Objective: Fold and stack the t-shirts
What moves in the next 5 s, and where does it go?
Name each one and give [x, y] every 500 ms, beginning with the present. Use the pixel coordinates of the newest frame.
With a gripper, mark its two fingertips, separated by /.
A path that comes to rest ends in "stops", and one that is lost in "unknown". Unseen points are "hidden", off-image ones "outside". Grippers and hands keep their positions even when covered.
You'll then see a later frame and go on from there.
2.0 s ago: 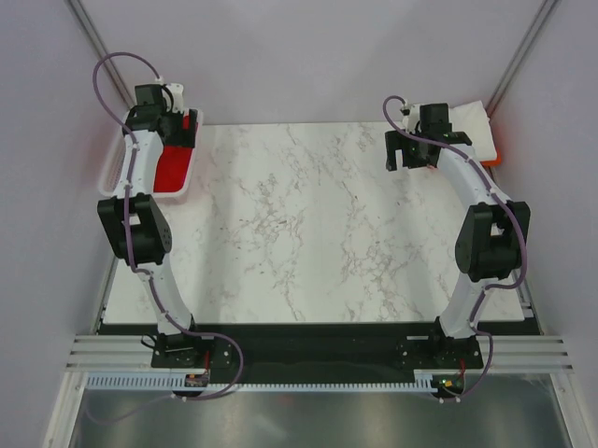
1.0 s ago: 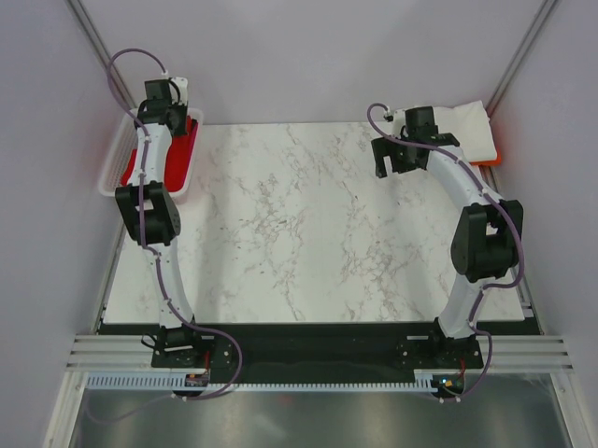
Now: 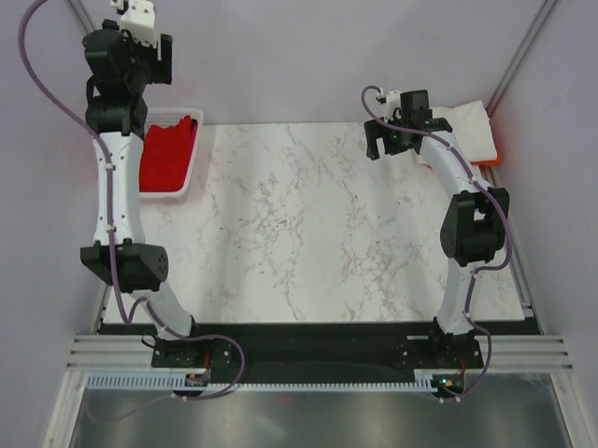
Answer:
red t-shirt: [164, 159] [164, 159] [164, 159] [164, 159] [175, 97] [242, 111] [292, 174] [267, 197] [267, 197] [267, 197] [282, 202]
robot's left gripper: [134, 48]/[166, 56] [178, 124]/[195, 129] [175, 120]/[189, 124] [183, 125]/[183, 125] [141, 29]/[141, 29] [221, 0]/[221, 0] [272, 135]/[272, 135] [226, 153]/[237, 156] [223, 156]/[235, 159] [225, 165]/[236, 169] [225, 169]/[236, 173]
robot's right gripper: [368, 154]/[393, 146] [367, 156]/[392, 147] [367, 156]/[392, 147] [367, 159]/[391, 151] [371, 129]/[399, 122] [371, 129]/[398, 122] [376, 147]/[396, 136] [330, 214]/[334, 195] [315, 228]/[313, 212] [310, 214]/[309, 204] [313, 197]/[313, 197]

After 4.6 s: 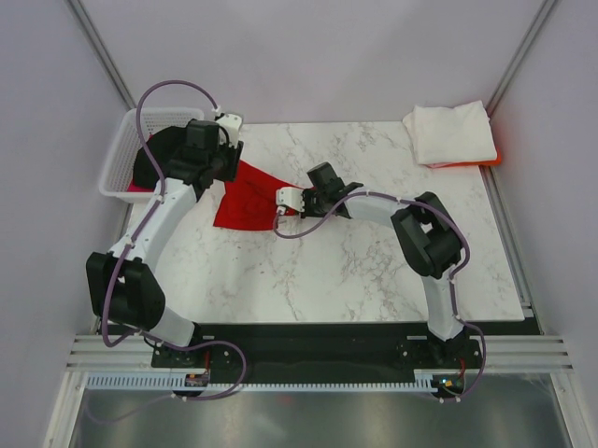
red t-shirt: [267, 197] [287, 204] [306, 211] stops
robot's left gripper: [226, 165]/[237, 169] [223, 171]/[233, 174] [218, 167]/[228, 171] [221, 179]/[232, 183] [212, 185]/[223, 188] [205, 187]/[216, 189] [206, 187]/[218, 190] [198, 189]/[210, 191] stops
robot's right gripper: [310, 210]/[310, 207] [310, 179]/[310, 179] [329, 154]/[329, 154] [363, 180]/[372, 166] [323, 228]/[324, 218] [348, 221]/[350, 212] [342, 214]/[343, 204] [323, 220]/[323, 212] [324, 221]/[323, 214] [323, 214]/[323, 208] [324, 215]/[324, 209]

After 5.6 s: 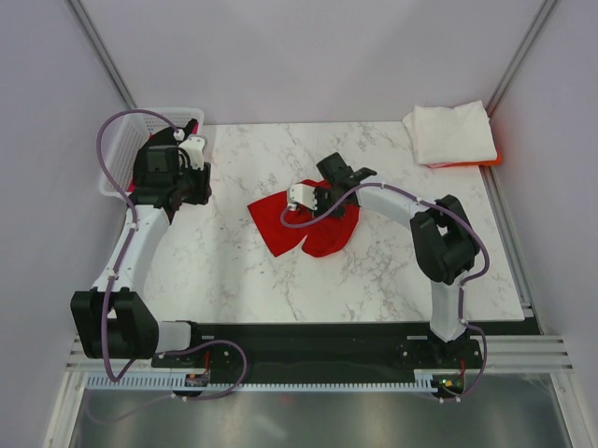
red t-shirt: [306, 215] [308, 212] [311, 210] [311, 210] [311, 210] [312, 210] [316, 206] [326, 200] [330, 201] [343, 233] [335, 255]
robot's left gripper: [198, 189]/[210, 191] [197, 189]/[212, 191] [270, 208]/[277, 214] [282, 203]/[288, 209] [282, 223]/[287, 229] [282, 228]/[284, 230] [263, 186]/[263, 186] [215, 159]/[215, 159] [153, 146]/[153, 146] [104, 139]/[104, 139] [222, 138]/[222, 138]
robot's right gripper: [325, 214]/[325, 213] [312, 166]/[312, 166] [329, 151]/[329, 151] [344, 154]/[344, 154] [347, 155]/[347, 155] [348, 155]/[348, 155] [371, 133]/[371, 133] [435, 96]/[435, 96] [542, 90]/[542, 90] outside [445, 76]/[445, 76]

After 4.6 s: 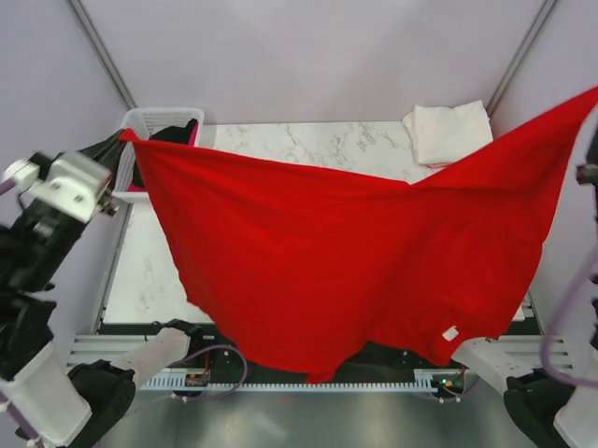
red t-shirt: [350, 248] [330, 258] [317, 244] [313, 225] [311, 218] [310, 217] [311, 219] [312, 222] [313, 226] [314, 232] [315, 236]
robot's left gripper: [132, 126]/[132, 126] [235, 161]/[235, 161] [236, 153]/[236, 153] [230, 143]/[230, 143] [224, 132]/[224, 132] [221, 131]/[221, 131] [231, 140]/[231, 140] [217, 140]/[217, 140] [217, 143]/[217, 143] [215, 159]/[215, 159] [214, 181]/[214, 181]
robot's right gripper: outside [418, 98]/[418, 98] [385, 119]/[385, 119] [384, 104]/[384, 104] [381, 85]/[381, 85] [377, 86]/[377, 86] [386, 108]/[386, 108] [396, 127]/[396, 127] [399, 131]/[399, 131] [400, 156]/[400, 156] [395, 176]/[395, 176]

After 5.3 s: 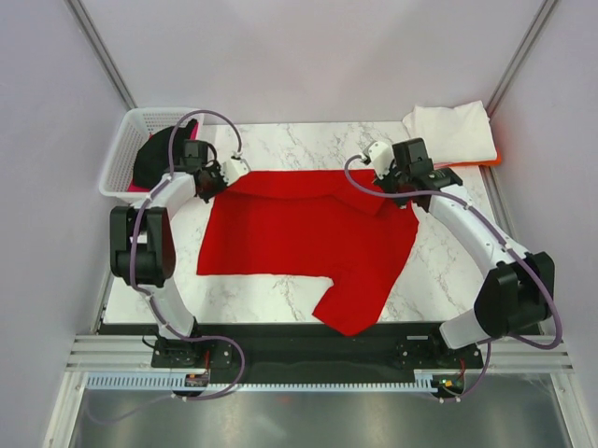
red t-shirt: [315, 236] [315, 236] [315, 236] [315, 236] [315, 236] [314, 235] [314, 215] [321, 150] [331, 184] [330, 246] [323, 253]
robot's left gripper: [213, 191]/[213, 191] [208, 151]/[213, 157] [216, 162]/[223, 167] [216, 161]/[225, 167] [220, 167]/[228, 172] [221, 172]/[223, 174] [221, 167]/[221, 167] [191, 112]/[191, 112] [151, 150]/[151, 150] [191, 180]/[191, 180] [221, 200]/[221, 200]
robot's right gripper: [392, 194]/[392, 194] [389, 173]/[400, 164] [397, 160]/[408, 155] [391, 169]/[401, 165] [394, 170]/[402, 166] [396, 168]/[396, 168] [399, 160]/[399, 160] [449, 91]/[449, 91] [525, 134]/[525, 134] [455, 159]/[455, 159] [404, 183]/[404, 183]

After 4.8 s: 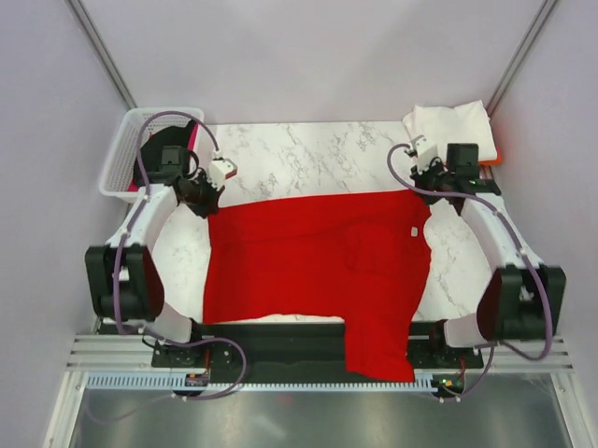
red t-shirt: [323, 270] [322, 229] [316, 206] stops
robot's left gripper: [216, 210]/[216, 210] [222, 178]/[222, 178] [221, 148]/[225, 151] [209, 125]/[230, 139] [213, 183]/[233, 195] [219, 213]/[235, 221] [214, 224]/[230, 232] [211, 238]/[222, 242] [208, 238]/[221, 243] [205, 243]/[219, 247] [201, 244]/[215, 248]
robot's right gripper: [415, 191]/[415, 191] [398, 153]/[398, 153] [391, 142]/[392, 141] [395, 136]/[410, 128] [384, 276]/[384, 262] [386, 297]/[379, 285] [382, 302]/[376, 294] [377, 298]/[377, 298] stops

